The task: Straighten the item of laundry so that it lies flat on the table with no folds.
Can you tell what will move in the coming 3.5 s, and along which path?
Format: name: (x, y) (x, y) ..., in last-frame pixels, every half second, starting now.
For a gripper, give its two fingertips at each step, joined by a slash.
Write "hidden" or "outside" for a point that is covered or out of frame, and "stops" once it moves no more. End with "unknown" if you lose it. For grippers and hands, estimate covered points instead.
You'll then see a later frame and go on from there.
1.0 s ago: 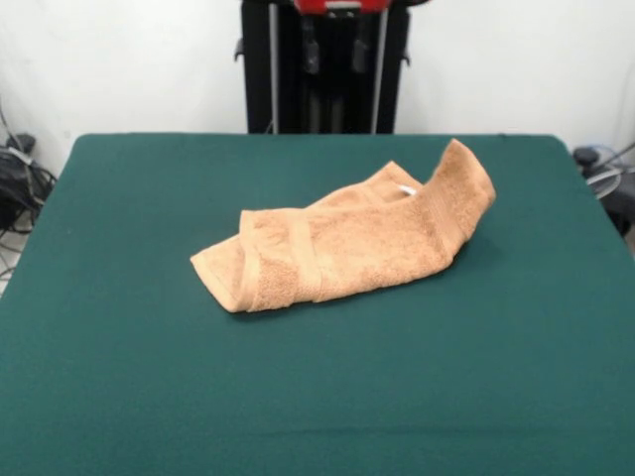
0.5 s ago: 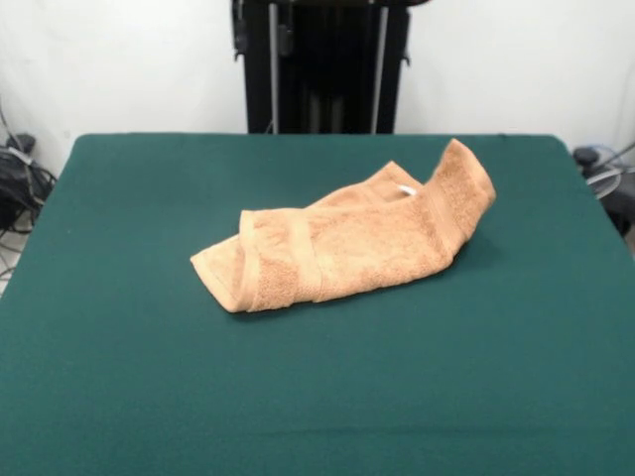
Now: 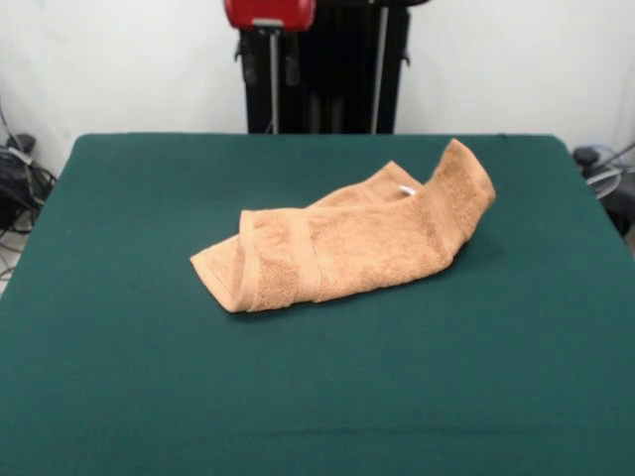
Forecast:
gripper: (293, 84)/(261, 83) (324, 100)/(294, 103) (333, 101)/(304, 104) (333, 101)/(304, 105) (334, 111)/(306, 115) (322, 129)/(294, 133) (302, 131)/(274, 133) (283, 136)/(254, 138)

